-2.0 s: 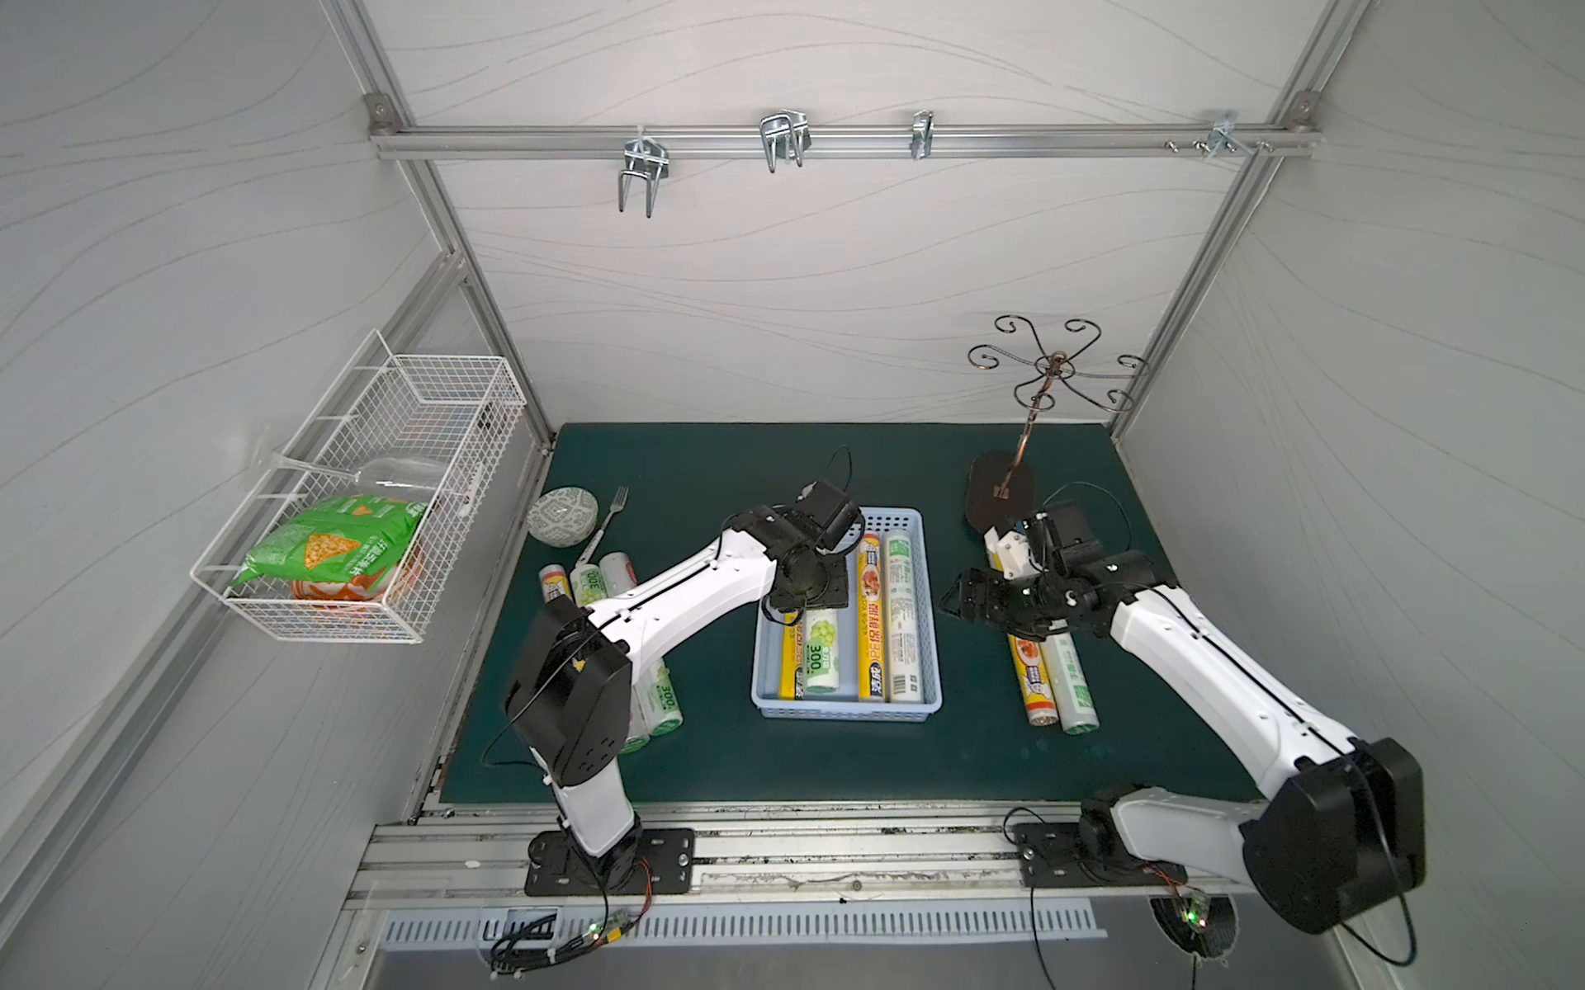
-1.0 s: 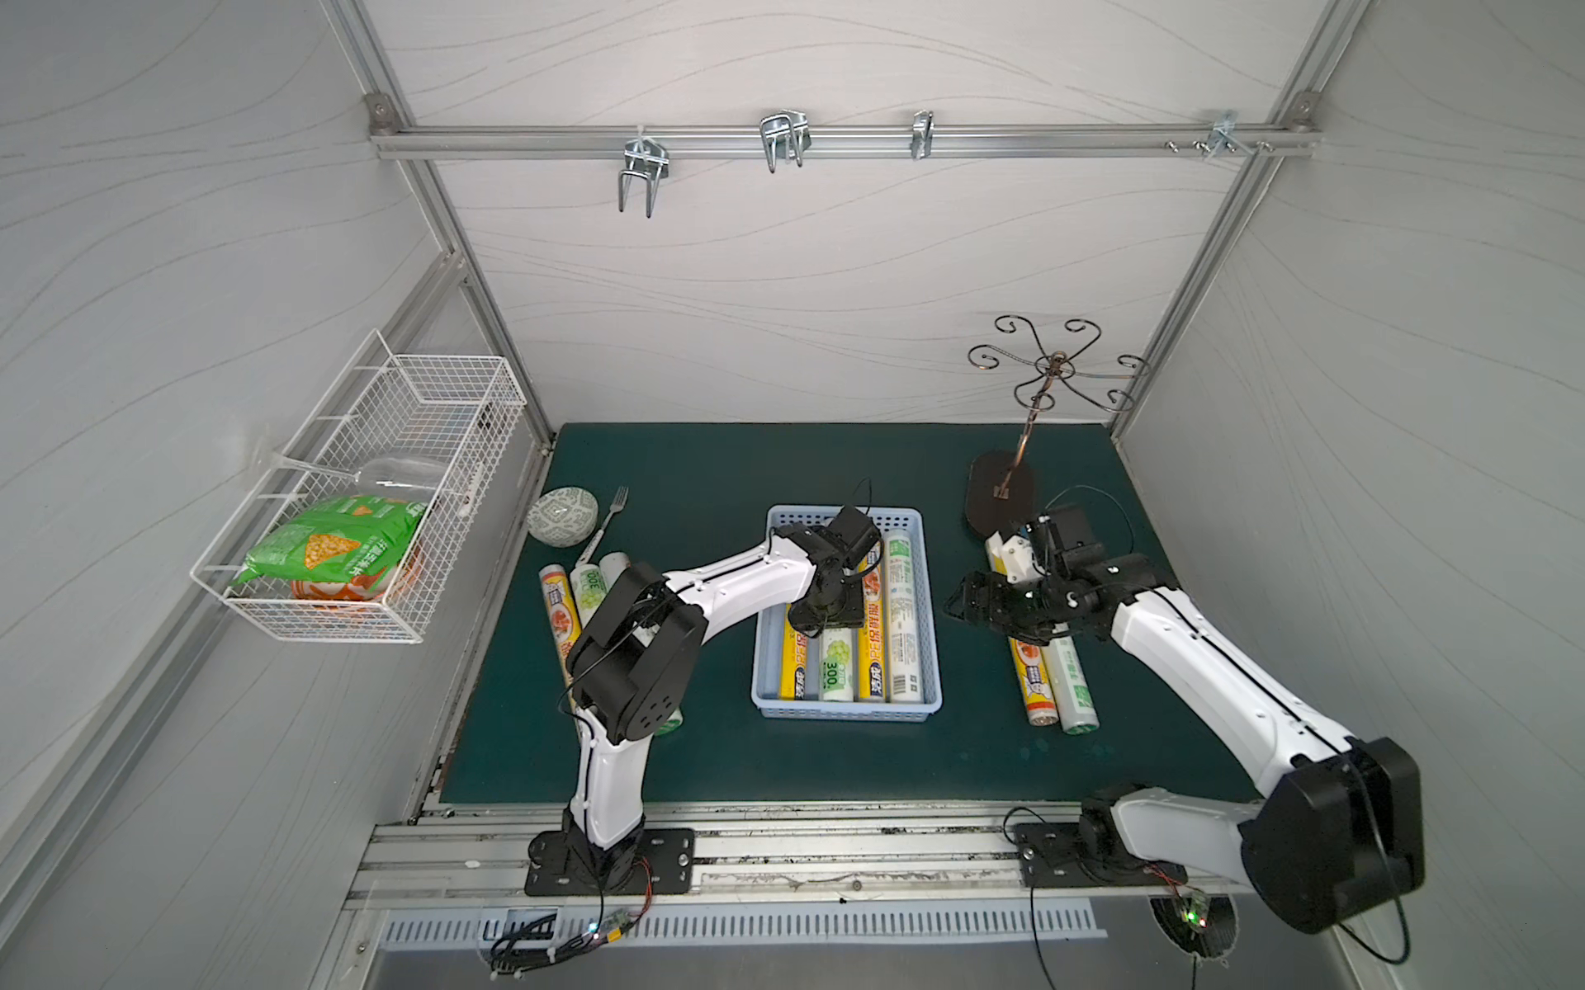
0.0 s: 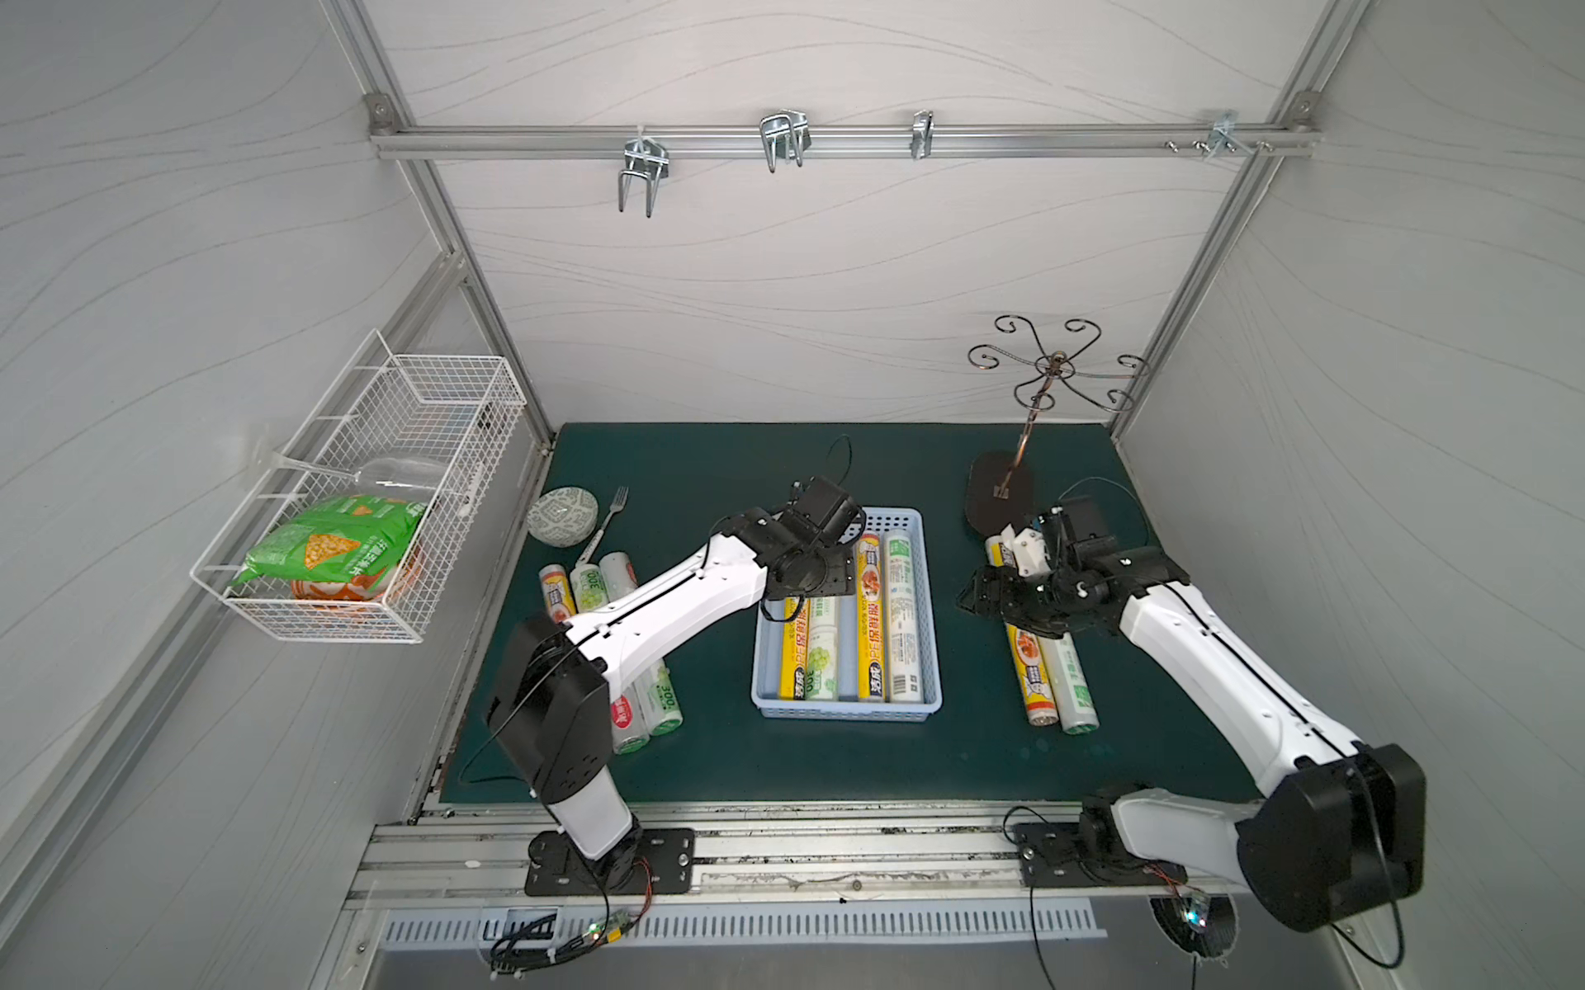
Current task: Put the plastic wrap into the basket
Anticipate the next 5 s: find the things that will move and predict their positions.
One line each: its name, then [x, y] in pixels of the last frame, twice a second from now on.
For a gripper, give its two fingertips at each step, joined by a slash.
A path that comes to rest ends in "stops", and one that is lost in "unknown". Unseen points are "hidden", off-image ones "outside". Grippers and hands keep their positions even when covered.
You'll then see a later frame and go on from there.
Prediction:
yellow plastic wrap roll: [1020, 629] [1020, 629] [1020, 629] [1019, 629] [1014, 629] [1000, 626] [988, 624] [971, 601] [928, 580] [877, 586] [856, 601]
green wrap roll with red logo: [1055, 634] [1055, 634] [1055, 634] [1055, 634] [1057, 634] [1053, 634] [1043, 636] [1029, 636] [1018, 636] [1008, 636] [998, 636]
robot's left gripper: [796, 579]/[845, 576] [716, 571]/[781, 568] [674, 582]/[744, 576] [674, 587]/[743, 581] stops
robot's right gripper: [957, 603]/[1005, 618] [978, 593]/[1031, 603] [989, 604]/[1041, 610] [991, 619]/[1036, 623] [987, 630]/[1028, 634] [986, 629]/[1014, 632] [973, 625]/[997, 629] [959, 592]/[983, 598] [912, 578]/[935, 585] [858, 585]/[879, 593] [838, 603]/[859, 610]

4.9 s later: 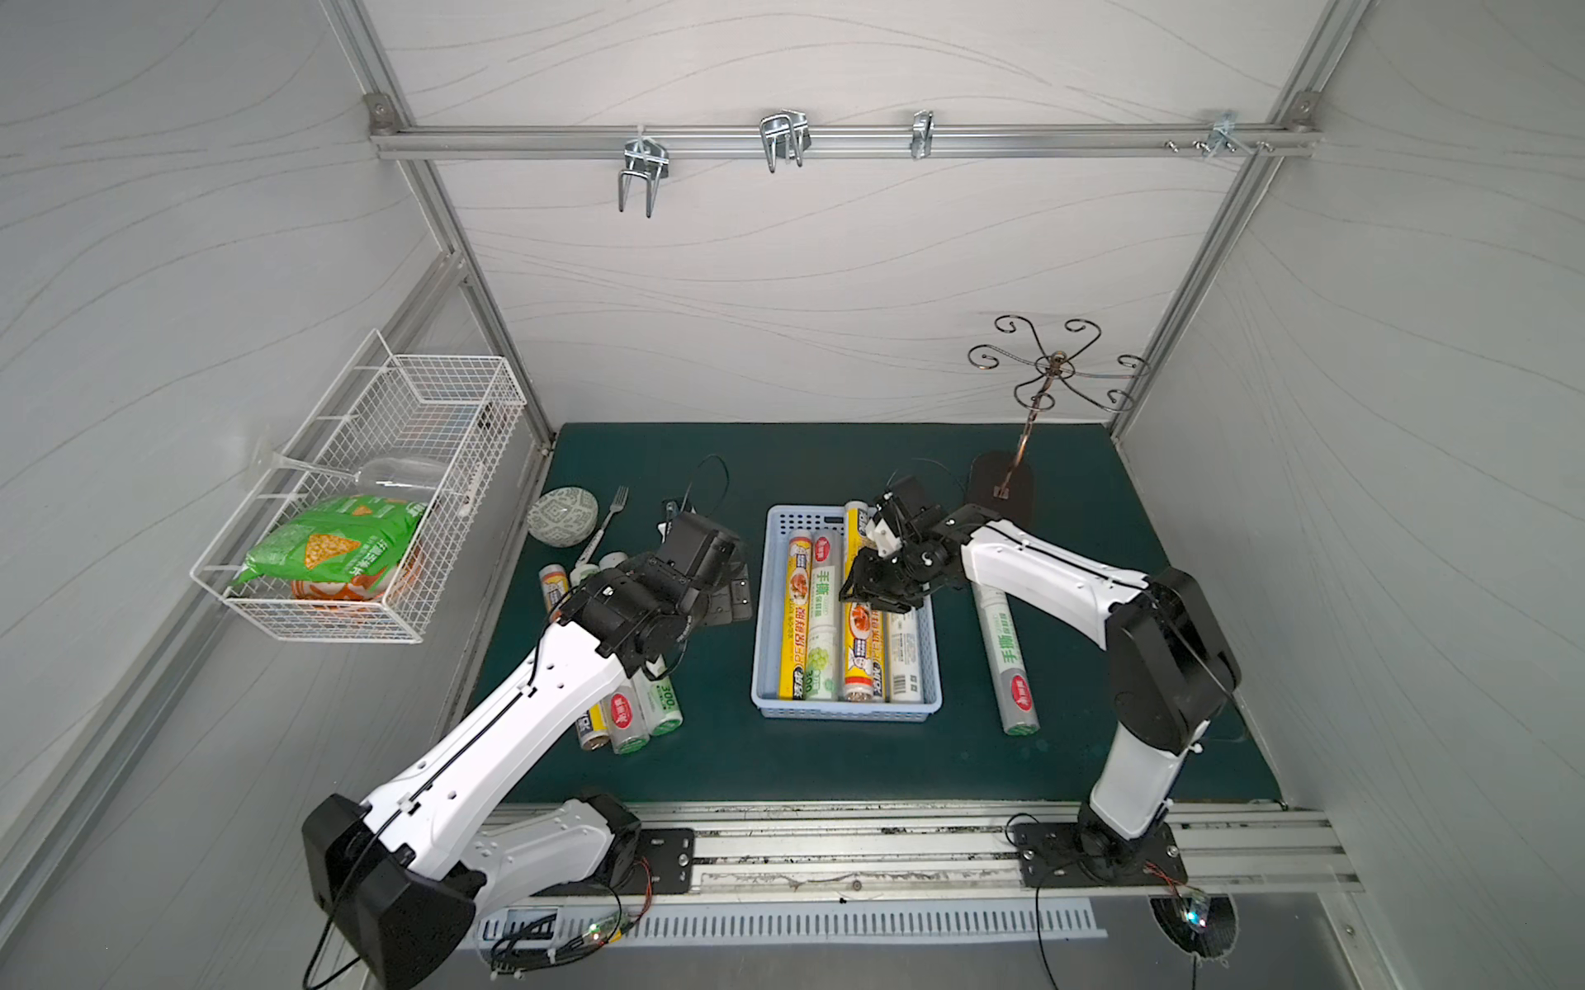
white and green plastic wrap roll: [639, 641] [639, 641] [639, 641] [639, 641] [639, 641] [639, 641] [639, 641] [639, 641] [642, 640] [657, 636] [680, 626]
robot's left gripper: [665, 592]/[735, 583] [664, 594]/[734, 586] [664, 597]/[734, 588] [661, 596]/[731, 587] [652, 594]/[723, 581] [630, 601]/[699, 582] [613, 630]/[678, 603] [619, 660]/[678, 628] [632, 661]/[687, 630] [649, 661]/[701, 634] [660, 658]/[708, 635]
robot's right gripper: [840, 598]/[862, 605] [835, 603]/[856, 610] [831, 603]/[863, 612] [837, 598]/[868, 605] [857, 582]/[894, 585] [896, 580]/[937, 582] [942, 584]/[987, 592] [947, 590]/[991, 598] stops

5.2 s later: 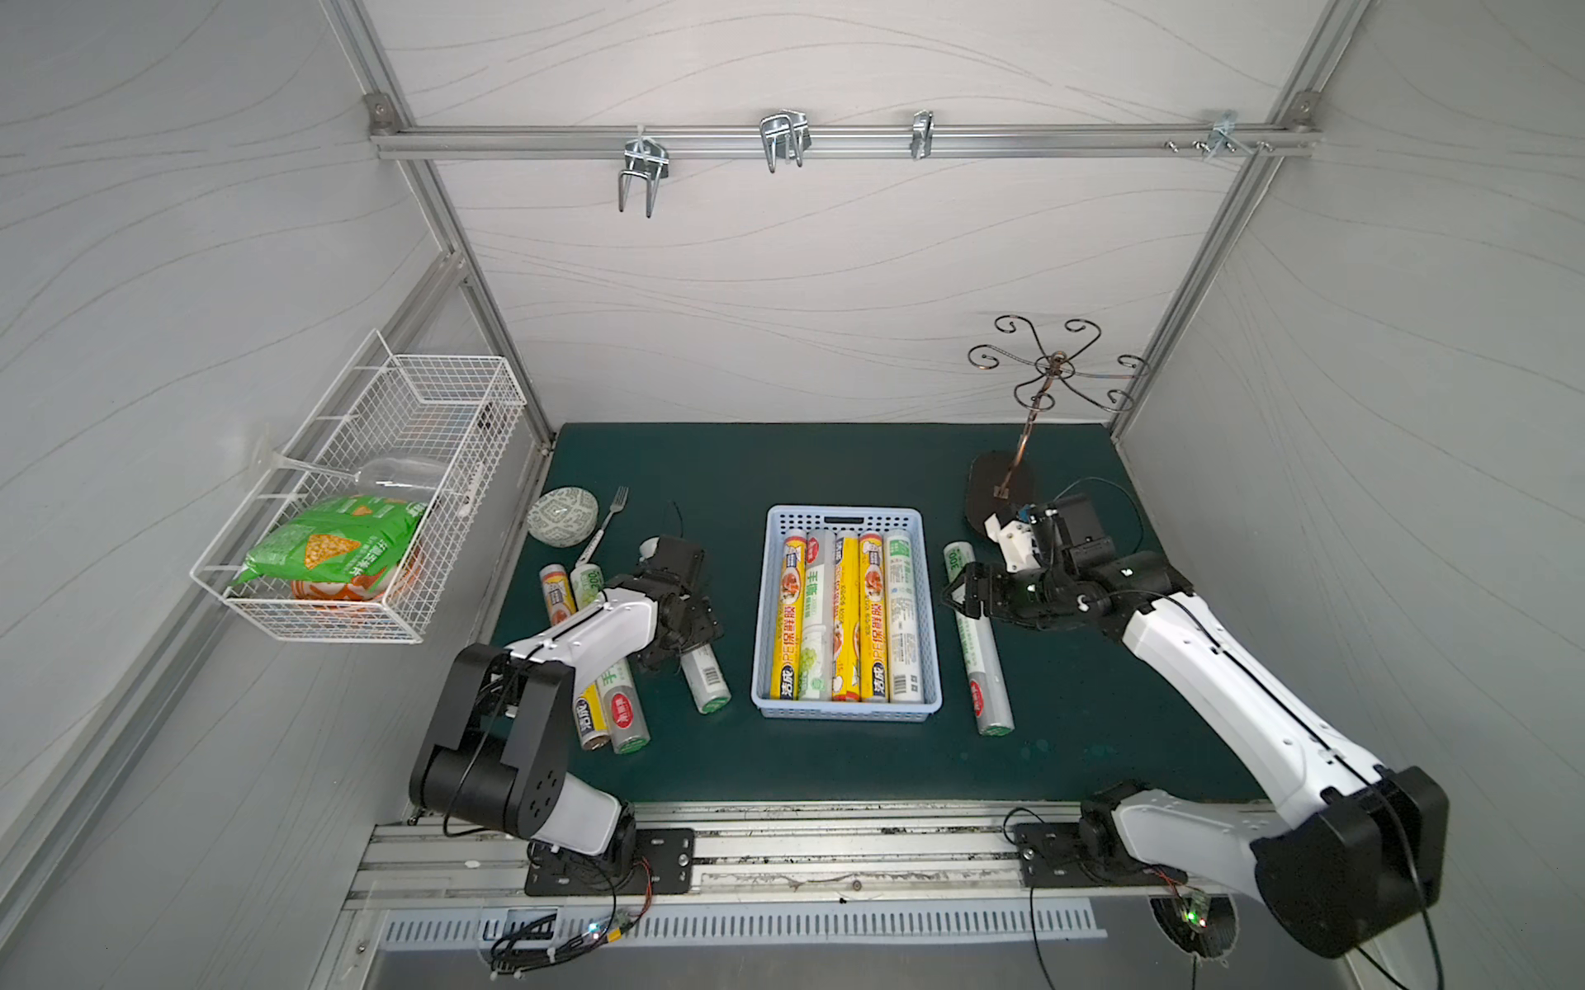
white and green plastic wrap roll: [684, 624] [685, 624] [686, 608] [709, 590] [776, 577] [800, 582] [798, 602] stops
robot's left gripper: [662, 653]/[708, 631] [676, 647]/[710, 631] [679, 645]/[708, 631] [700, 601]/[732, 590] [769, 583]/[802, 580] [787, 601]/[819, 599] [785, 617]/[817, 616] [776, 612]/[817, 611] [763, 581]/[816, 580] [706, 584]/[775, 584] [687, 602]/[757, 602]
robot's right gripper: [943, 597]/[984, 606] [945, 597]/[985, 606] [945, 604]/[985, 613] [946, 602]/[986, 611] [946, 602]/[986, 611] [948, 605]/[989, 615] [951, 605]/[991, 615] [949, 606]/[989, 616] [952, 606]/[994, 617] [956, 620]/[1001, 630] [959, 639]/[1006, 649]

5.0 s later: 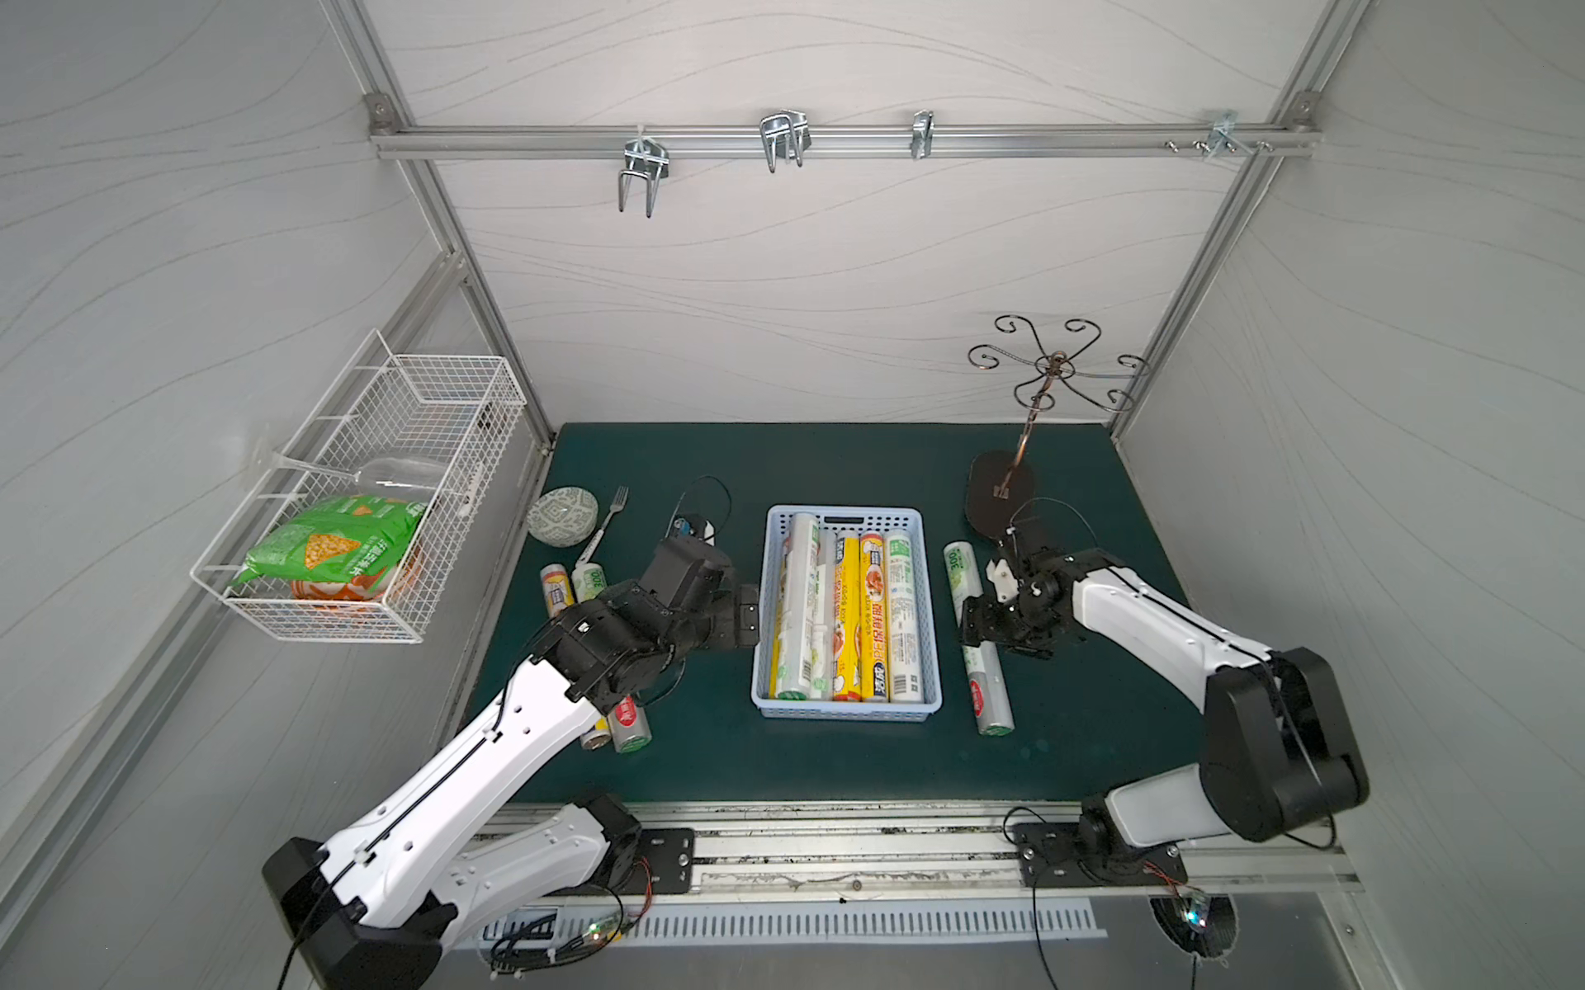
green wrap roll with red logo: [976, 636] [976, 636] [983, 636] [986, 638] [971, 624] [930, 589] [896, 595] [881, 609] stops
robot's left gripper: [686, 603]/[756, 603] [670, 622]/[740, 617] [654, 642]/[724, 635] [659, 651]/[728, 645] [656, 651]/[726, 645] [650, 650]/[720, 644] [648, 650]/[718, 644] [649, 650]/[719, 644] [651, 651]/[721, 644] [649, 650]/[720, 642] [622, 642]/[695, 629]
robot's right gripper: [959, 640]/[1006, 649] [962, 642]/[1007, 647] [965, 647]/[1001, 651] [967, 649]/[998, 652] [962, 629]/[992, 634] [907, 594]/[936, 600] [874, 603]/[904, 609] [862, 619]/[892, 623] [867, 606]/[903, 609] [874, 611]/[912, 614] [890, 609]/[932, 610]

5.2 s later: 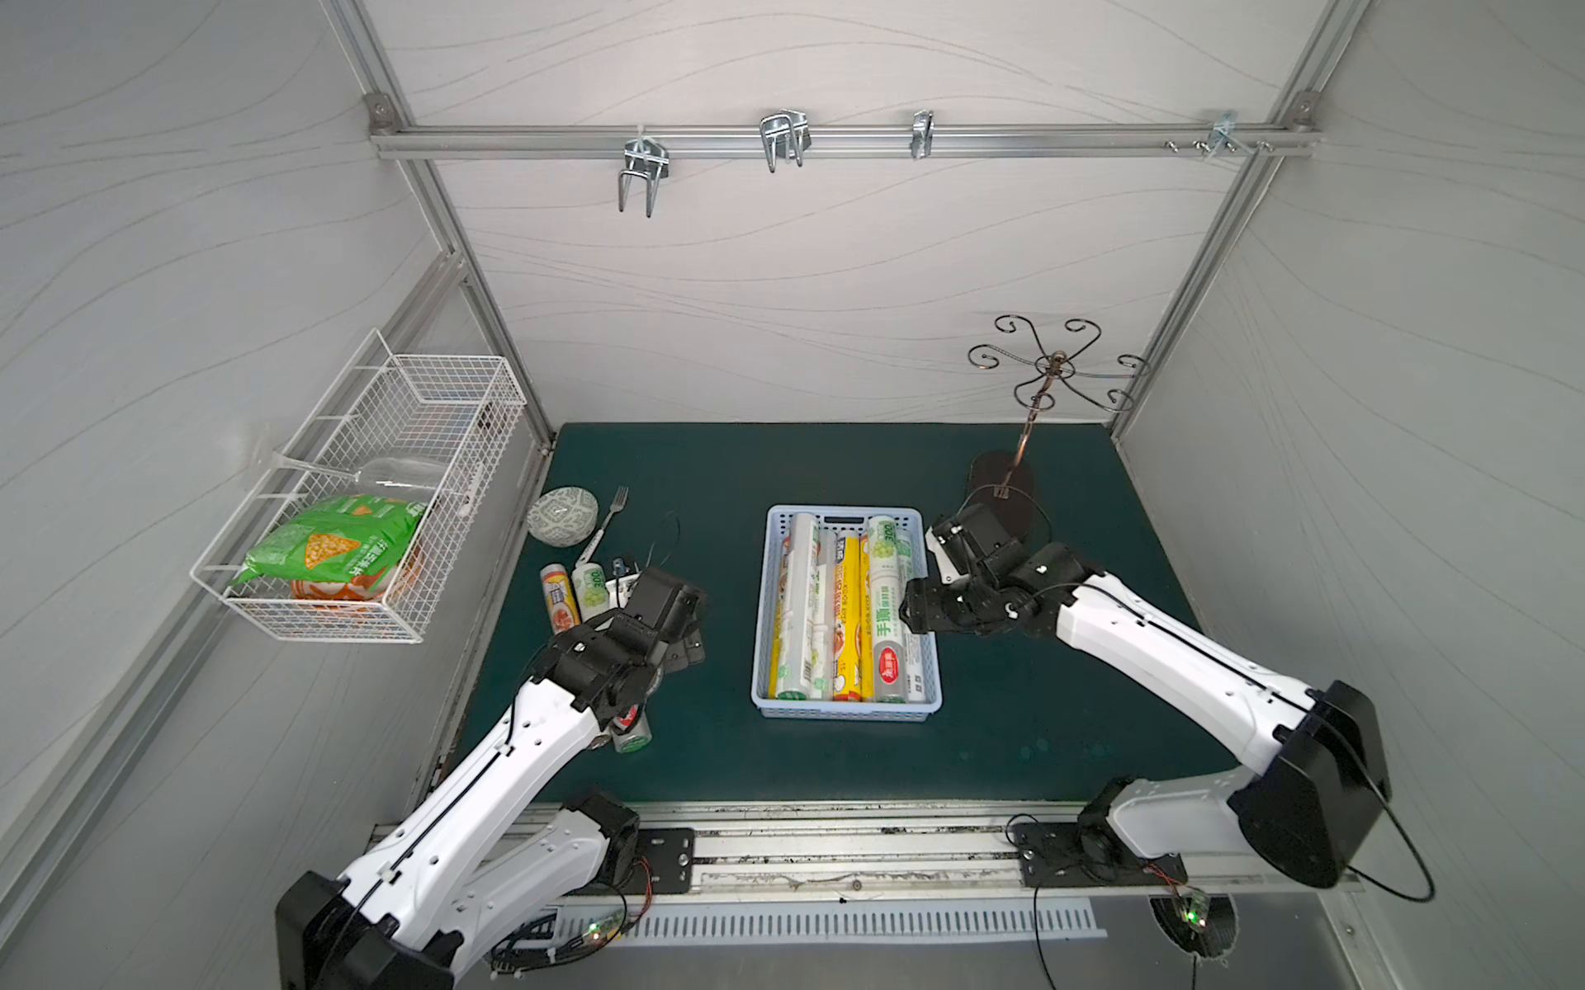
green wrap roll with red logo: [609, 656] [609, 656] [616, 653] [648, 640] [660, 631] [688, 587] [735, 546] [817, 568] [848, 588] [854, 603] [854, 606]
robot's left gripper: [610, 648]/[680, 629] [597, 676]/[657, 640] [605, 684]/[659, 647] [636, 673]/[682, 645] [652, 651]/[681, 635] [660, 630]/[690, 618] [726, 553]/[762, 550] [806, 581]/[840, 583] [838, 599]/[870, 599] stops
robot's right gripper: [902, 613]/[945, 614] [926, 615]/[969, 617] [924, 612]/[967, 614] [926, 612]/[968, 616] [929, 613]/[971, 617] stops

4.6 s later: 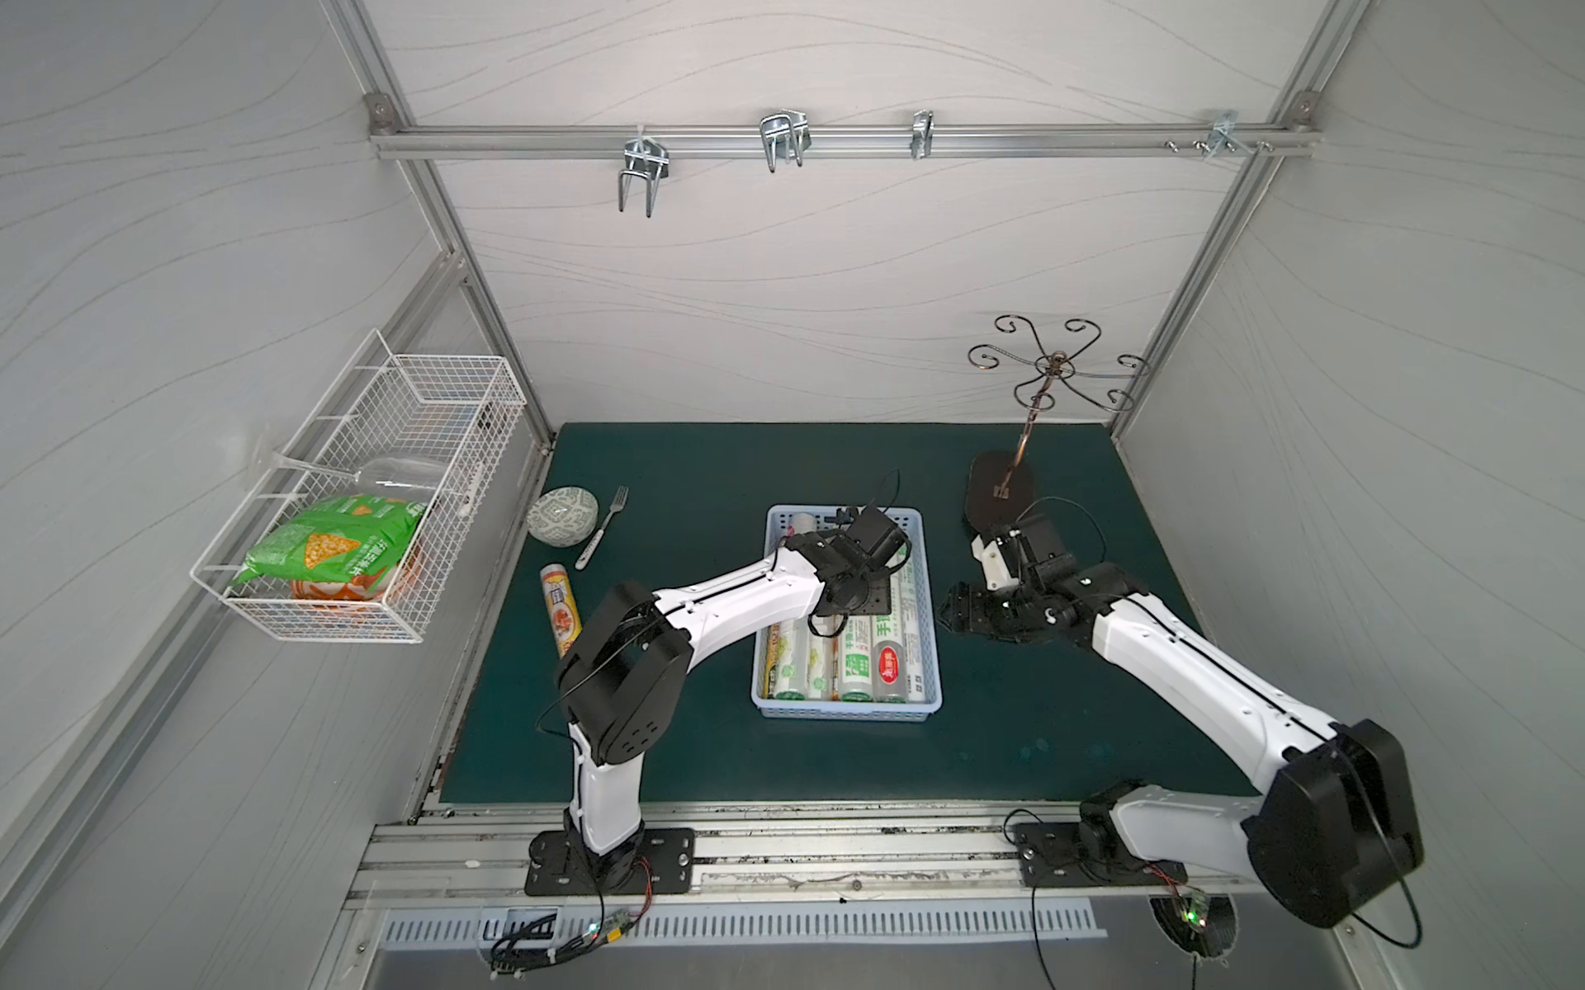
yellow plastic wrap roll: [575, 656] [575, 656] [575, 656] [575, 656] [575, 656] [575, 656] [577, 653] [586, 647] [598, 639] [642, 631] [680, 607]
robot's left gripper: [844, 599]/[884, 598] [842, 600]/[881, 598] [752, 558]/[808, 557] [616, 599]/[685, 582] [577, 661]/[635, 627] [567, 684]/[619, 640] [577, 688]/[624, 644] [576, 679]/[621, 635] [603, 672]/[630, 647] [646, 653]/[667, 637] [670, 641]/[693, 627]

